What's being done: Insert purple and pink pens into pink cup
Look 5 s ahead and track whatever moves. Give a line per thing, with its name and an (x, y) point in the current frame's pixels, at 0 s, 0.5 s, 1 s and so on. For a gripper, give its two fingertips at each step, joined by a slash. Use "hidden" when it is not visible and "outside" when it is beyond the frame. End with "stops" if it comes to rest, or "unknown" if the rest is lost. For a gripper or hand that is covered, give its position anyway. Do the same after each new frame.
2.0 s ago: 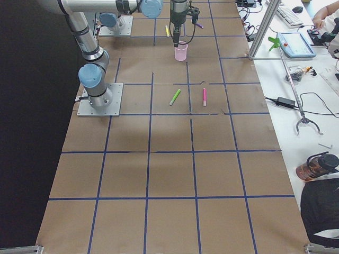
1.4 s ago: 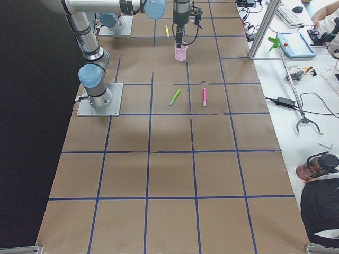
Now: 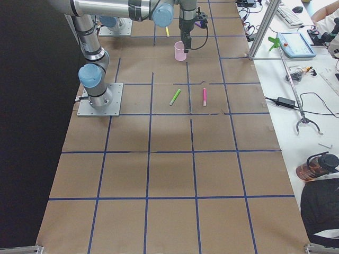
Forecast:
robot's left gripper: outside outside outside outside/(182, 3) (195, 5)/(187, 9) (206, 14)/(198, 17) (208, 21)/(200, 25) (206, 24)/(199, 27) (205, 24)/(198, 27) (203, 25)/(199, 27) (202, 25)/(200, 26)
robot's right gripper: (183, 42)/(186, 53) (192, 56)/(201, 65) (200, 65)/(215, 69) (204, 71)/(221, 74) (201, 79)/(216, 81) (200, 88)/(214, 91) (201, 92)/(214, 95) (202, 93)/(215, 95) (201, 92)/(215, 94) stops

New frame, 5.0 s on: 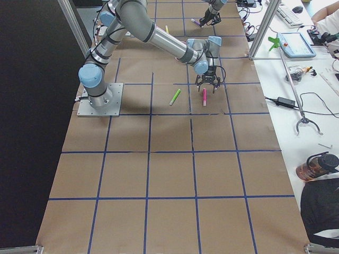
pink pen: (204, 97) (204, 97) (204, 97) (206, 97) (209, 93) (213, 85) (217, 78) (209, 67) (196, 55) (192, 51) (191, 50)
purple pen: (197, 23) (197, 16) (195, 14) (188, 14) (183, 21) (182, 34) (181, 46) (181, 50) stops
robot's left gripper: (202, 25)/(200, 26) (203, 17)/(202, 18) (201, 14)/(199, 14) (194, 11)/(192, 11) (189, 17)/(187, 17) (190, 25)/(188, 26) (187, 35)/(185, 35) (187, 38)/(185, 38) (192, 36)/(182, 37) (194, 26)/(183, 27) (194, 9)/(185, 10)
robot's right gripper: (199, 92)/(213, 93) (199, 93)/(212, 95) (200, 94)/(211, 95) (204, 96)/(208, 96) (206, 95)/(208, 95) (212, 90)/(214, 90) (216, 78)/(219, 78) (207, 61)/(210, 61) (194, 51)/(197, 51) (190, 49)/(193, 49) (190, 48)/(192, 48)

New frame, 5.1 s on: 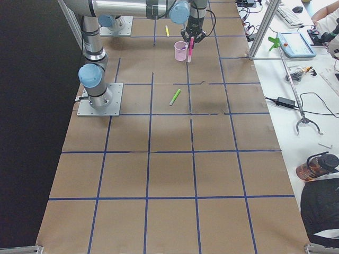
pink pen: (191, 50) (188, 44) (184, 38) (181, 33) (180, 33) (179, 39) (179, 43) (180, 46) (181, 48) stops
robot's left gripper: (192, 4)/(185, 6) outside outside stops
robot's right gripper: (189, 47)/(192, 48) (185, 44)/(188, 44) (183, 36)/(185, 37) (180, 30)/(183, 30) (180, 27)/(183, 28) (179, 34)/(182, 34) (180, 37)/(182, 37) (181, 37)/(183, 38) (178, 31)/(190, 33) (184, 23)/(196, 27) (184, 32)/(194, 41)

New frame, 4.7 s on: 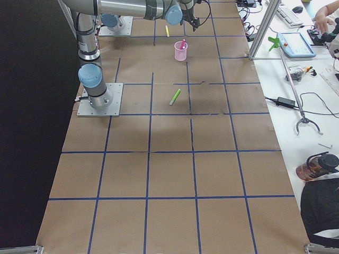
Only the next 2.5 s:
robot's right gripper: (182, 25)/(194, 31) (186, 38)/(192, 48) (182, 41)/(182, 52) (181, 34)/(179, 45) stops

